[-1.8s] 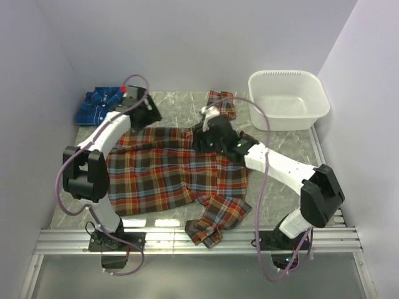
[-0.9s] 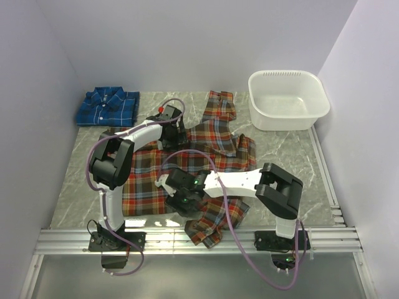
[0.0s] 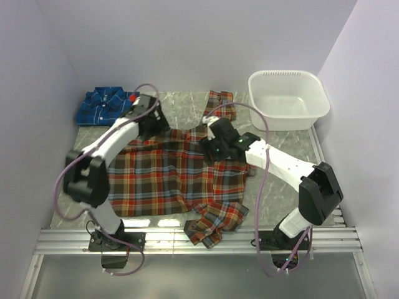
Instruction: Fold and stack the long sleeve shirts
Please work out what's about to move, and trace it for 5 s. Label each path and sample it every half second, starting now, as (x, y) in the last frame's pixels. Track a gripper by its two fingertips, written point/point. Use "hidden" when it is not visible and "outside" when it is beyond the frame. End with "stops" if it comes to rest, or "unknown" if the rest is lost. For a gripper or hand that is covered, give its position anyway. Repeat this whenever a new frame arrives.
robot's left gripper: (150, 139)/(167, 130) (125, 191)/(139, 178) (119, 194)/(131, 178) (112, 170)/(127, 155) (116, 154)/(132, 142) (118, 155)/(134, 144) (118, 155)/(134, 144) stops
robot's right gripper: (205, 161)/(217, 155) (221, 167)/(233, 169) (229, 164)/(240, 170) (233, 136)/(244, 139) (219, 102)/(230, 104) (219, 114)/(229, 118) (223, 120)/(223, 120) (201, 123)/(201, 123) (200, 165)/(210, 160) (224, 136)/(234, 139) (223, 138)/(231, 142)

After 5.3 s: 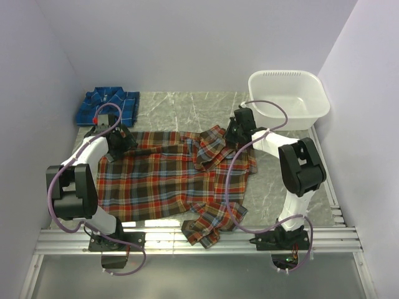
robot's left gripper: (120, 158)/(136, 147) (118, 154)/(134, 143) (113, 146)/(130, 134) (117, 150)/(133, 139) (114, 156)/(127, 143) (106, 159)/(118, 144) (100, 155)/(114, 139) (135, 165)/(152, 157) (141, 163)/(158, 159) (149, 157)/(168, 159) (153, 164)/(171, 167)
robot's right gripper: (224, 137)/(224, 137) (187, 149)/(187, 149) (181, 207)/(181, 207) (195, 199)/(195, 199) (198, 173)/(198, 173) (173, 148)/(173, 148) (154, 150)/(156, 137) (193, 130)/(205, 123) (214, 162)/(225, 159) (219, 157)/(230, 155) (222, 158)/(233, 157)

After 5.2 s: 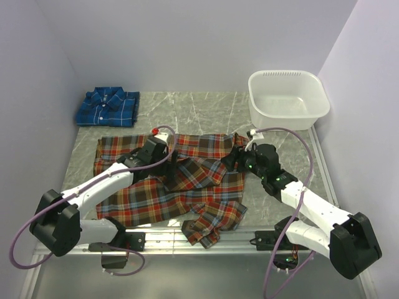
robot's left gripper: (156, 168)/(175, 171) (161, 173)/(163, 173) (163, 146)/(163, 146) (149, 139)/(149, 139) (141, 138)/(141, 138) (133, 138)/(134, 138) (123, 138)/(128, 138) (107, 137)/(124, 128) (118, 155)/(128, 143) (111, 157)/(121, 145) (104, 163)/(113, 150)
robot's right gripper: (222, 159)/(233, 157) (223, 158)/(234, 157) (224, 155)/(235, 154) (217, 157)/(227, 156) (214, 158)/(224, 155) (214, 158)/(223, 156) (214, 157)/(224, 155) (213, 157)/(223, 155) (212, 160)/(222, 158) (206, 163)/(214, 163) (220, 164)/(227, 169)

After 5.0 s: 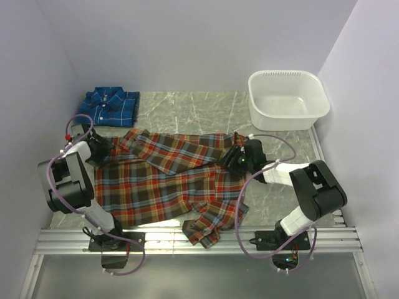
robot's left gripper: (105, 163)/(113, 150) (106, 160)/(116, 146) (115, 147)/(126, 138) (123, 147)/(130, 142) (129, 143)/(129, 143) (121, 137)/(121, 137) (114, 153)/(114, 152) (103, 159)/(116, 146) (121, 152)/(131, 141) (123, 150)/(136, 138) (142, 194)/(155, 184)
robot's right gripper: (218, 164)/(226, 169) (227, 166)/(236, 172) (222, 161)/(230, 165) (221, 161)/(229, 164) (221, 162)/(229, 164) (221, 161)/(230, 164) (221, 161)/(230, 163) (219, 152)/(228, 154) (208, 152)/(216, 155) (223, 138)/(232, 141) (233, 139)/(242, 141)

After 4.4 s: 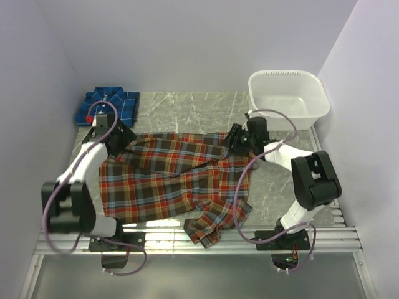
red and brown plaid shirt: (176, 179) (177, 178) (178, 178) (180, 176) (182, 174) (182, 174) (182, 174) (180, 173) (178, 172) (178, 172) (179, 168)
robot's left gripper: (122, 150)/(135, 138) (142, 193)/(155, 183) (146, 192)/(159, 182) (149, 191)/(161, 181) (149, 193)/(160, 182) (146, 169)/(161, 156) (155, 132)/(167, 121) (145, 136)/(154, 125) (140, 132)/(152, 119) (132, 153)/(147, 140) (127, 174)/(141, 160)
robot's right gripper: (222, 143)/(230, 146) (233, 136)/(242, 139) (236, 138)/(237, 138) (241, 126)/(241, 126) (243, 122)/(244, 122) (234, 112)/(244, 116) (223, 123)/(231, 126) (228, 128)/(236, 132) (230, 123)/(239, 127) (228, 148)/(238, 150) (235, 163)/(245, 166)

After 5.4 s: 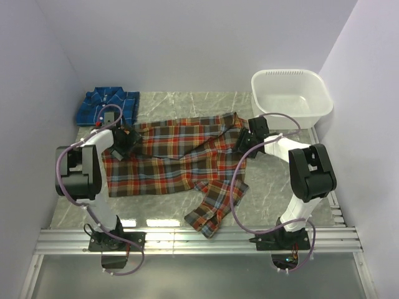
robot's left gripper: (128, 157)/(141, 143) (117, 168)/(130, 152) (115, 198)/(124, 180) (115, 203)/(121, 186) (118, 197)/(118, 197) (118, 191)/(118, 191) (120, 189)/(120, 189) (121, 187)/(121, 187) stops
robot's right gripper: (233, 150)/(243, 155) (243, 157)/(255, 162) (244, 170)/(259, 177) (240, 173)/(255, 179) (240, 174)/(253, 180) (232, 180)/(245, 183) (226, 196)/(238, 195) (219, 203)/(230, 200) (239, 182)/(251, 185) (238, 184)/(249, 189) (234, 184)/(245, 187)

